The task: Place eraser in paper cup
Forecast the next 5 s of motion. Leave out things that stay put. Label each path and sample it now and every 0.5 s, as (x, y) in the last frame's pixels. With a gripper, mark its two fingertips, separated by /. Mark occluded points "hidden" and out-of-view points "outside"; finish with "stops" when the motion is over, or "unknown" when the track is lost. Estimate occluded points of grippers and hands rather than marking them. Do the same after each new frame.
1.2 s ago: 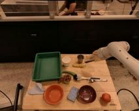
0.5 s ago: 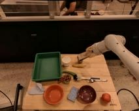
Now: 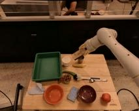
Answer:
wooden-backed board eraser: (79, 54) (74, 54) (71, 54) (68, 55) (66, 55) (64, 55) (64, 54) (64, 55) (64, 56) (64, 56) (65, 56)
robot's right gripper: (82, 51)/(81, 50) (77, 51)/(76, 49) (73, 51)/(72, 50) (71, 52)/(70, 50) (68, 53)/(67, 51) (67, 52)/(66, 51) (67, 51)/(66, 50) (67, 52)/(66, 51) (67, 53)/(67, 52) (68, 54)/(67, 52) (70, 58)/(66, 49)

